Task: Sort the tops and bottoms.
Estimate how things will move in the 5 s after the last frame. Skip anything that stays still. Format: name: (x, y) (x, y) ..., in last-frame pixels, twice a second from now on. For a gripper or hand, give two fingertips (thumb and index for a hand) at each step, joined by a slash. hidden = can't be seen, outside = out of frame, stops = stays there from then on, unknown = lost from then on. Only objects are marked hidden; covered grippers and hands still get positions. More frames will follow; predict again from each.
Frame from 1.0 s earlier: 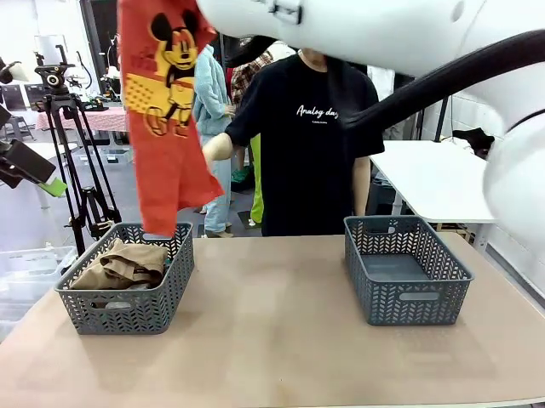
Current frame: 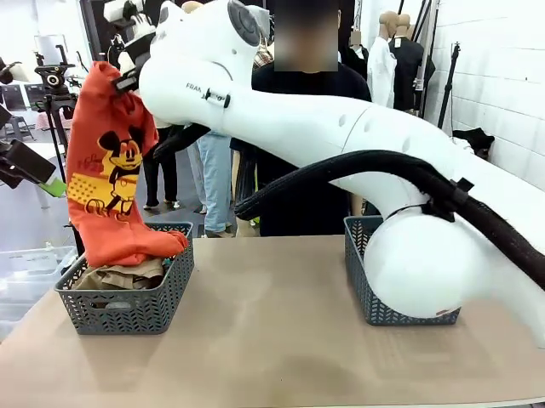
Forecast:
red Mickey Mouse shirt: (116, 172) (118, 187) (122, 201) (122, 223) (122, 229) (123, 238) (122, 244) stops
hand on the left: (247, 241)/(242, 255) (241, 243)/(235, 258) (231, 242)/(222, 258) (229, 243)/(221, 258) (230, 244)/(223, 260) stops
hand on the right: (350, 243)/(355, 258) (342, 243)/(347, 258) (334, 243)/(339, 258) (330, 244)/(336, 258) (329, 245)/(335, 259) (327, 245)/(333, 260) (325, 246)/(331, 261) stops
robot's right gripper: (124, 93)/(121, 94) (125, 96)/(122, 97) (141, 156)/(138, 157) (132, 201)/(130, 202) (136, 210)/(133, 210) (153, 242)/(150, 243) (147, 260)/(145, 261) (145, 256)/(142, 257) (152, 234)/(139, 239) (164, 211)/(138, 220) (165, 212)/(138, 219)

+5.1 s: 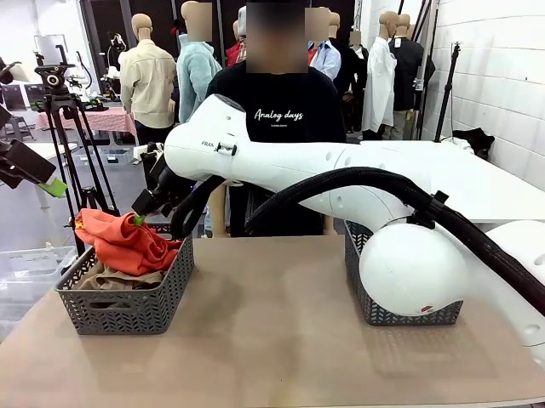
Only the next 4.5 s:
robot's right gripper: (164, 213)/(137, 219) (165, 211)/(138, 219) (165, 211)/(138, 219) (165, 211)/(138, 219) (165, 211)/(138, 219) (165, 211)/(139, 219) (190, 186)/(162, 194) (262, 161)/(226, 165) (322, 210)/(281, 213) (316, 210)/(276, 213)

